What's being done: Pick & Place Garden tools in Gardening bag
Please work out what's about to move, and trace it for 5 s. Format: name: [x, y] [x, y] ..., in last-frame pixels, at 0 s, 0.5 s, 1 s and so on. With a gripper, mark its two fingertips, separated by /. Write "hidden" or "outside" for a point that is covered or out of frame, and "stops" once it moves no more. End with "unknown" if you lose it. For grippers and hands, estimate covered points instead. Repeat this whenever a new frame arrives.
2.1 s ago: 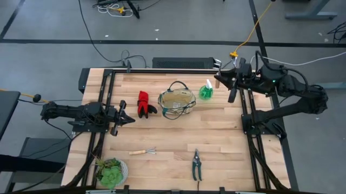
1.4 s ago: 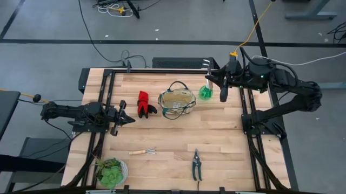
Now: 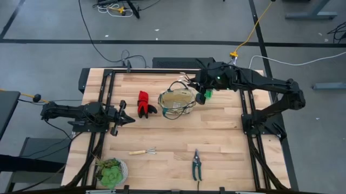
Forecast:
small hand rake with wooden handle: [188, 84] [185, 87] [182, 89] [179, 92] [179, 93] [178, 98] [177, 101] [177, 102] hidden hidden hidden
robot's right gripper: [188, 84]/[189, 82] [189, 76]/[190, 74] [185, 81]/[185, 79] [179, 91]/[180, 89] [179, 91]/[179, 89] [176, 95]/[176, 93] [176, 98]/[176, 96] [176, 99]/[176, 96] [176, 100]/[176, 96] stops

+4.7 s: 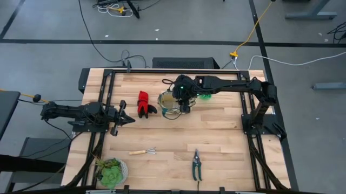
robot's right gripper: [176, 102]/[176, 96] [179, 102]/[179, 96] [185, 98]/[185, 92] [192, 100]/[192, 94] [193, 112]/[191, 105] [198, 131]/[195, 125] [203, 143]/[199, 139] [201, 146]/[196, 141] [197, 152]/[191, 148] [198, 156]/[192, 154] [198, 160]/[192, 158]

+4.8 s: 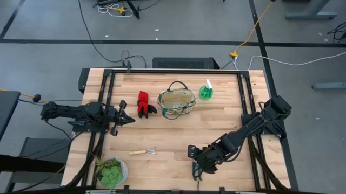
robot's right gripper: [199, 159]/[193, 158] [194, 163]/[188, 161] [196, 171]/[189, 168] [199, 174]/[192, 174] [197, 173]/[190, 173] [196, 170]/[190, 170] [198, 171]/[191, 171] [196, 170]/[190, 170] stops

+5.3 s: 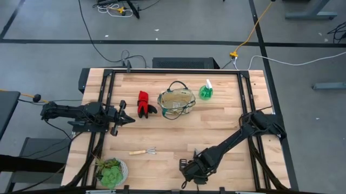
green-handled pruning shears: [196, 164] [196, 162] [194, 160] [189, 150] [183, 135] [178, 118] [183, 103] [195, 91] [202, 88] [203, 85] [204, 72]
robot's right gripper: [194, 170]/[192, 169] [194, 167]/[192, 167] [191, 164]/[189, 164] [185, 152]/[183, 151] [180, 138]/[179, 136] [177, 116]/[177, 114] [181, 101]/[181, 98] [194, 87]/[194, 84] [200, 84]/[200, 82] [200, 80]/[201, 77] [203, 66]/[203, 64]

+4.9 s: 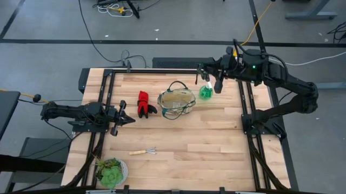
green-handled pruning shears: [204, 73] [204, 71] [202, 74] [197, 76] [185, 74] [185, 77] [182, 84] [180, 87] [177, 90] [175, 93] [173, 96]
robot's right gripper: [202, 67]/[203, 65] [203, 65]/[204, 63] [201, 71]/[201, 69] [197, 69]/[197, 67] [184, 68]/[184, 66] [183, 72]/[184, 70] [181, 80]/[181, 78] [178, 85]/[178, 83] [173, 87]/[173, 86] [172, 88]/[173, 86] [171, 93]/[171, 91]

